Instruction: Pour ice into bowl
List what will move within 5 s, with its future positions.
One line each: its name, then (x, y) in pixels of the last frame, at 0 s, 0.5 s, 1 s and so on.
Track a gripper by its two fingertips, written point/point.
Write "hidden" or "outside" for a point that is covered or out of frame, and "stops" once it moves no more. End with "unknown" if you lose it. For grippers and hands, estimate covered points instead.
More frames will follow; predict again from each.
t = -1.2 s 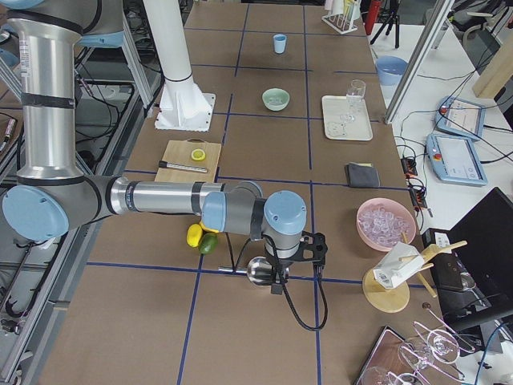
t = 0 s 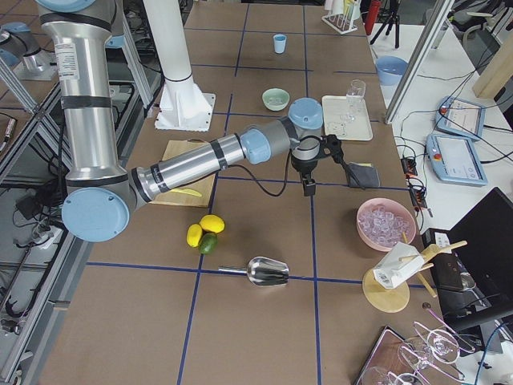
light green bowl: (276, 99) (276, 99) (276, 99) (276, 99) (276, 99) (277, 98) (280, 94) (282, 95) (279, 130) (276, 164) (275, 181)
robot's right gripper: (300, 174)/(307, 196) (294, 126)/(297, 145) (277, 107)/(277, 122) (273, 101)/(271, 114) (274, 101)/(272, 113) (274, 108)/(273, 111) (276, 104)/(276, 105) (281, 101)/(281, 102) (284, 132)/(284, 133) (278, 179)/(278, 180) (281, 203)/(281, 204)

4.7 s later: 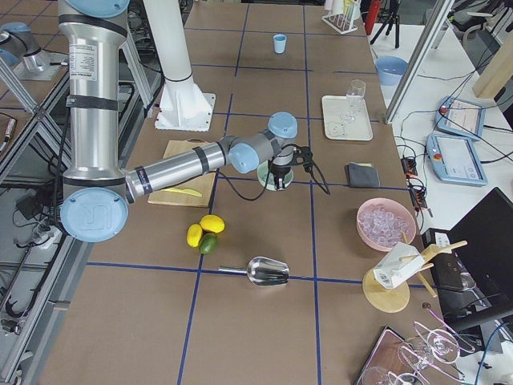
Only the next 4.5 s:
light green bowl: (275, 175) (275, 183) (274, 192) (274, 198) hidden hidden hidden (275, 195) stops
robot's right gripper: (277, 187)/(277, 188) (282, 206)/(282, 207) (277, 212)/(277, 213) (278, 206)/(278, 215) (283, 207)/(286, 229) (286, 235)/(292, 260) (280, 251)/(284, 279) (267, 258)/(266, 287) stops

